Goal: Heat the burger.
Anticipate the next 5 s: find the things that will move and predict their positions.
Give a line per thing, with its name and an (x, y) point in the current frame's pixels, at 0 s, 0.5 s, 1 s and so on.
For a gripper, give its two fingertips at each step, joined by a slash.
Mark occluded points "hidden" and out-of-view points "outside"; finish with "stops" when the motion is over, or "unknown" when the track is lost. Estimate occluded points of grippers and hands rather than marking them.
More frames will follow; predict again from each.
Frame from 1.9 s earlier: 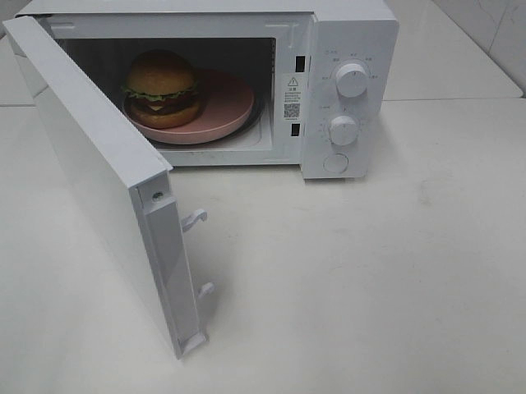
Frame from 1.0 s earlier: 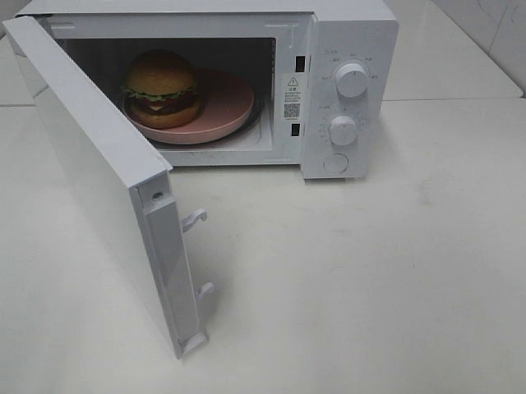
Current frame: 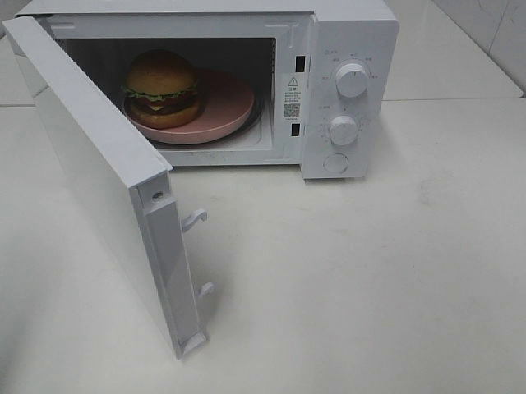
white microwave door: (104, 174) (104, 174) (104, 174) (104, 174) (111, 172) (155, 135) (169, 111) (169, 106) (170, 103) stops
left gripper: outside outside outside outside (48, 108)/(44, 101) (94, 98)/(90, 90) (138, 91)/(134, 84) (182, 82)/(178, 76) (222, 80)/(218, 75) (251, 82)/(246, 77) (258, 111)/(252, 105)

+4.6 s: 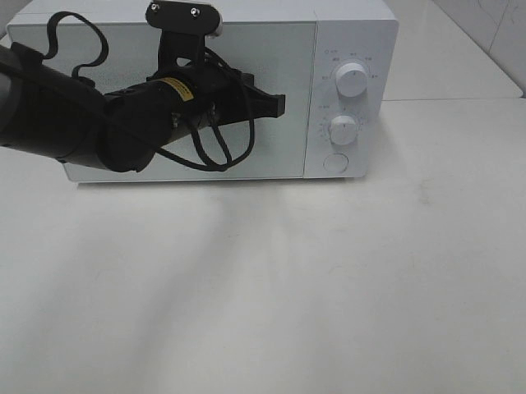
left gripper: (253, 82)/(248, 77) (259, 115)/(253, 110) (264, 149)/(257, 142) (240, 176)/(232, 170) (197, 195)/(187, 189) outside outside outside outside outside outside

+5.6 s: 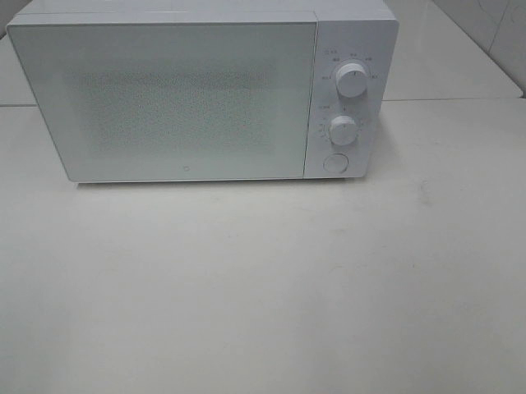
right gripper: outside outside outside outside outside (469, 90)/(514, 75) (419, 127)/(483, 108) (382, 139)/(452, 129) (358, 142)/(424, 140) (344, 136)/(403, 136) (338, 128)/(393, 129)

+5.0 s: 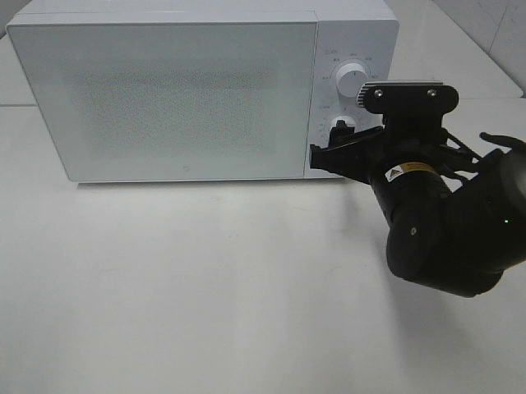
right gripper: (338, 127)/(392, 128) (329, 127)/(383, 128) (321, 127)/(374, 128) (317, 124)/(369, 126) (322, 124)/(364, 126) (327, 125)/(358, 127) (328, 124)/(358, 128) (329, 124)/(358, 129) (331, 120)/(356, 134) (337, 116)/(351, 139) (341, 115)/(347, 142)

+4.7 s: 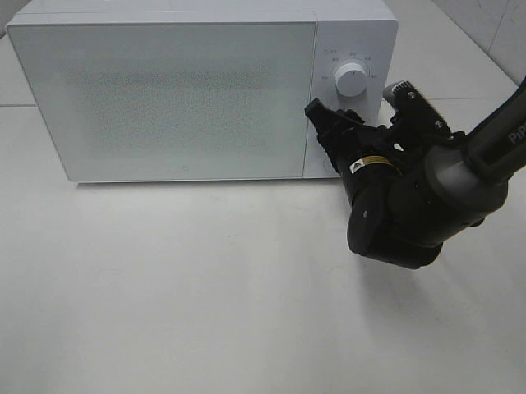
right gripper: (339, 115)/(349, 140) (343, 115)/(346, 142) (346, 115)/(341, 143) (347, 116)/(339, 143) (348, 116)/(338, 144) (349, 116)/(336, 144) (350, 117)/(335, 145) (349, 114)/(335, 150) (348, 111)/(334, 154) (336, 103)/(335, 159) (309, 137)/(342, 176)

